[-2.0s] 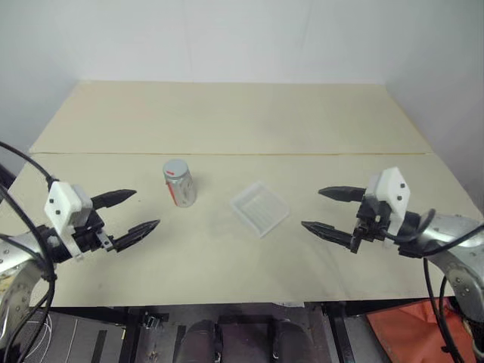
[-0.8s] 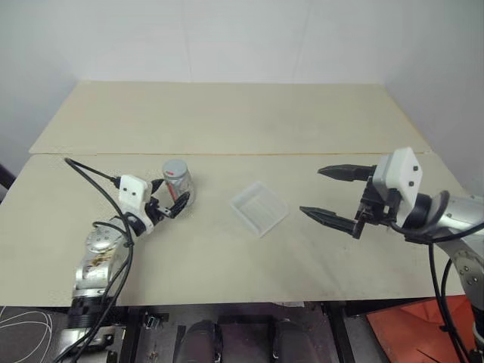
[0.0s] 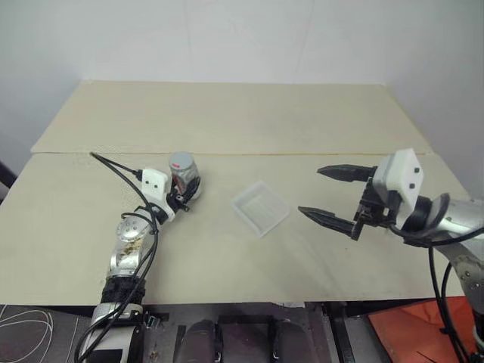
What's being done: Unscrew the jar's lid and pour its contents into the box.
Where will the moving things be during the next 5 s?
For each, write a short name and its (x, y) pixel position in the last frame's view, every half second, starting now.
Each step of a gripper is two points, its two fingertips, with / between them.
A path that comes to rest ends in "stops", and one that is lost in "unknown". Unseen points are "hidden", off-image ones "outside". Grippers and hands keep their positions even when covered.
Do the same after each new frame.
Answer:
silver can-shaped jar: (186, 178) (221, 180) (228, 183) (228, 198) (220, 189) (216, 182) (216, 178) (217, 177) (221, 174) (225, 171) (224, 170)
gray lid with red mark: (181, 161) (219, 158) (226, 160) (230, 177) (219, 168) (215, 162) (215, 157) (216, 157) (220, 153) (225, 150) (224, 149)
left gripper: (178, 171)/(200, 177) (228, 173)/(236, 191) (237, 175)/(242, 197) (239, 188)/(243, 215) (229, 180)/(234, 205) (225, 175)/(229, 197) (224, 170)/(228, 193) (225, 170)/(229, 194) (229, 168)/(234, 191) (234, 167)/(239, 188) (233, 166)/(238, 187)
right gripper: (316, 171)/(298, 207) (249, 142)/(231, 176) (227, 146)/(213, 173) (217, 162)/(226, 194) (240, 151)/(239, 189) (244, 140)/(235, 178) (247, 134)/(234, 168) (268, 117)/(248, 146) (247, 121)/(228, 151) (226, 124)/(207, 157) (223, 128)/(205, 162)

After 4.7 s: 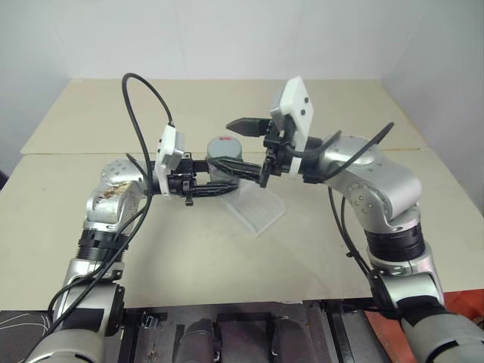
silver can-shaped jar: (225, 169) (223, 170) (222, 171) (222, 171) (221, 172) (219, 183) (214, 174) (220, 156) (240, 151) (262, 157) (234, 148)
gray lid with red mark: (225, 149) (223, 149) (222, 149) (221, 149) (220, 150) (226, 144) (298, 154) (318, 189) (322, 215) stops
left gripper: (234, 166)/(239, 186) (232, 166)/(237, 187) (230, 166)/(234, 188) (231, 166)/(236, 188) (230, 167)/(235, 188) (227, 176)/(232, 199) (223, 168)/(228, 189) (223, 144)/(228, 161) (245, 141)/(245, 151) (276, 152)/(270, 158) (236, 138)/(244, 152)
right gripper: (225, 126)/(206, 159) (222, 129)/(204, 165) (219, 131)/(203, 171) (216, 127)/(198, 163) (213, 133)/(199, 162) (212, 125)/(206, 158) (295, 140)/(279, 159) (318, 162)/(297, 177) (312, 174)/(291, 194) (300, 174)/(284, 198) (303, 174)/(286, 198)

